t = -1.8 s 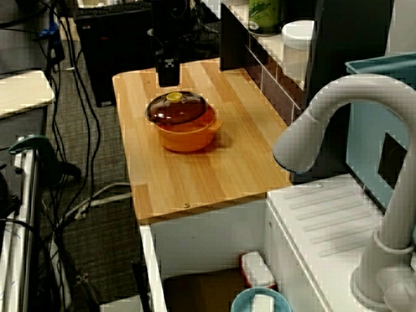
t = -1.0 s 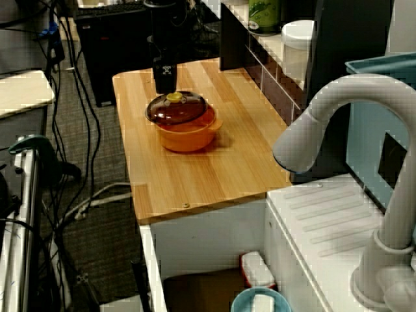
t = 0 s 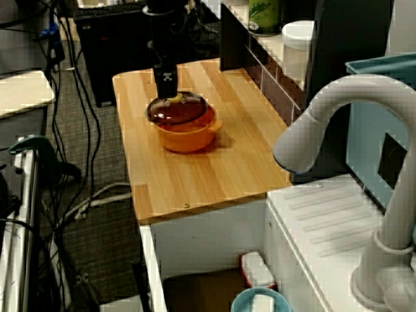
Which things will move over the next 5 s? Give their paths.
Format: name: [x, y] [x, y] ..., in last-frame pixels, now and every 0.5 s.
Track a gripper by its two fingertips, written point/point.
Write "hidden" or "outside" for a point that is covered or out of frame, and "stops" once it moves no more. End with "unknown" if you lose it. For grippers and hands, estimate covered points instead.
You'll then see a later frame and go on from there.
black robot gripper: [168, 97]/[168, 80] [168, 97]/[169, 80] [170, 98]/[170, 81] [173, 104]/[173, 89] [176, 107]/[174, 96] [174, 104]/[174, 96] [170, 103]/[170, 95] [166, 102]/[166, 94] [164, 101]/[164, 93] [161, 98]/[162, 90] [162, 96]/[161, 84]

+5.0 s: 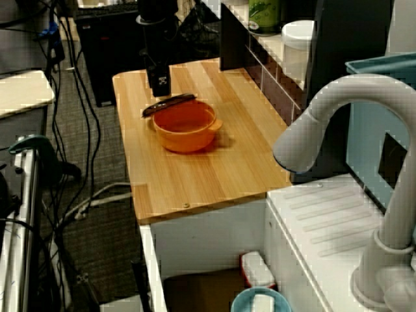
black robot gripper: [162, 96]/[161, 84] [154, 85]/[155, 69] [153, 83]/[155, 66] [154, 82]/[156, 65] [157, 78]/[159, 62] [156, 85]/[158, 69] [153, 94]/[157, 79] [152, 97]/[156, 82] [156, 94]/[159, 79] [162, 92]/[164, 78] [163, 96]/[164, 83]

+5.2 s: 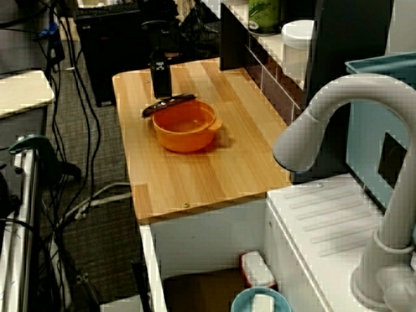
brown glass lid with yellow knob: [169, 105] [170, 107] [170, 107] [168, 99] [169, 96] [173, 101] [181, 99] [181, 107] [181, 115] stops
black robot gripper: [163, 97]/[164, 85] [162, 101]/[163, 93] [161, 101]/[162, 94] [159, 94]/[162, 87] [159, 91]/[163, 84] [160, 97]/[167, 89] [169, 96]/[175, 88] [169, 104]/[176, 95] [170, 112]/[176, 102] [171, 117]/[178, 105] [170, 116]/[180, 101]

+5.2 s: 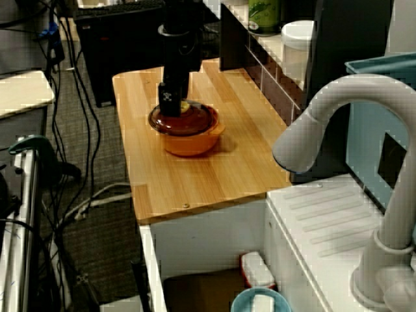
black robot gripper: [170, 116]/[180, 99] [171, 115]/[181, 97] [176, 114]/[184, 98] [180, 111]/[185, 100] [178, 113]/[184, 100] [174, 115]/[182, 99] [172, 114]/[181, 97] [176, 114]/[184, 97] [181, 116]/[187, 100] [185, 116]/[188, 104] [186, 116]/[189, 106]

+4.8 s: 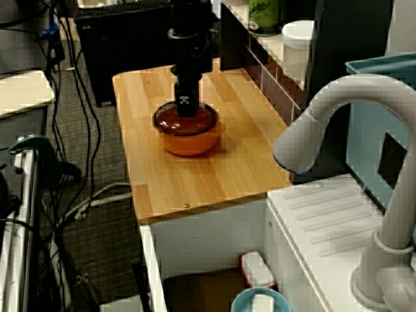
brown glass lid with yellow knob: [185, 118] [184, 117] [181, 114] [181, 109] [180, 110] [179, 111] [179, 112] [178, 112] [179, 111] [182, 109] [183, 112]
black robot gripper: [187, 116]/[189, 106] [185, 115]/[188, 104] [183, 112]/[185, 102] [183, 106]/[185, 96] [181, 108]/[184, 98] [180, 109]/[183, 99] [180, 111]/[183, 100] [180, 110]/[182, 99] [180, 108]/[183, 98] [183, 106]/[185, 96] [183, 109]/[186, 93]

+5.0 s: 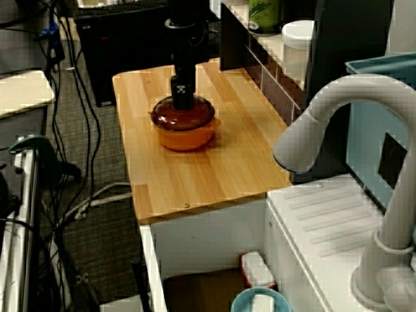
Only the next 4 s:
black robot gripper: [183, 109]/[186, 93] [178, 105]/[183, 88] [162, 87]/[172, 73] [153, 79]/[170, 67] [153, 92]/[177, 81] [162, 92]/[182, 83] [173, 88]/[179, 85] [174, 88]/[180, 85] [170, 89]/[182, 83]

